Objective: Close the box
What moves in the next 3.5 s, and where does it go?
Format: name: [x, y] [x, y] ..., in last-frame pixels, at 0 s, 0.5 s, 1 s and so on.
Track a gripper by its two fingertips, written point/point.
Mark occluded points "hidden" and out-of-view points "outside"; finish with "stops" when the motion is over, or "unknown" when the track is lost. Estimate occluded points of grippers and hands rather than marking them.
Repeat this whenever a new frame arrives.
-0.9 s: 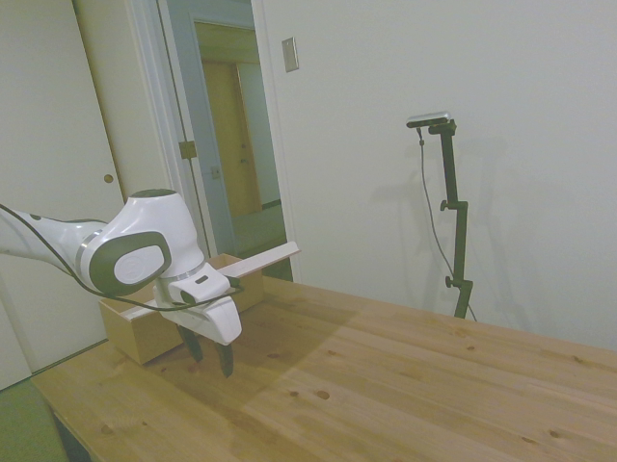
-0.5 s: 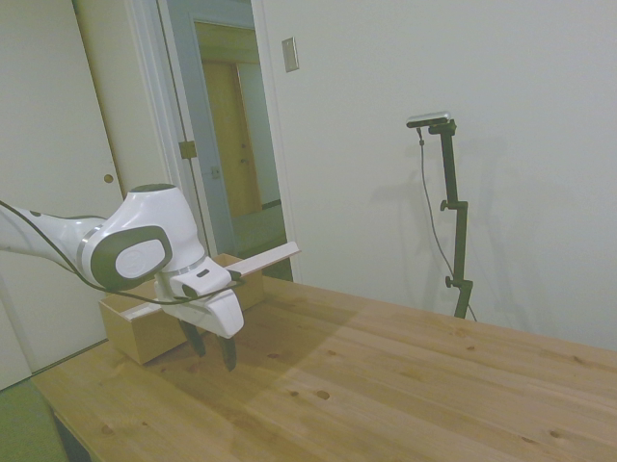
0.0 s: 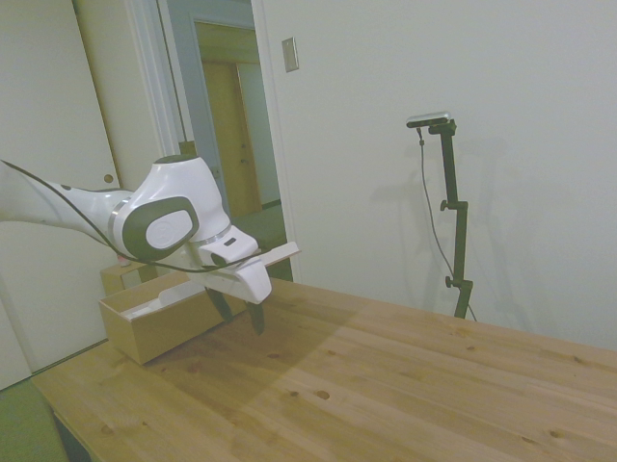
brown cardboard box: [183, 306] [183, 306] [183, 306] [183, 296] [182, 285] [179, 291] [179, 300] [179, 302]
gripper: [262, 328]/[234, 318] [266, 305]/[237, 297] [258, 298]/[228, 291] [243, 278]/[213, 274] [209, 267]/[179, 265] [186, 257]/[156, 258] [188, 256]/[158, 259] [221, 298]/[193, 293]

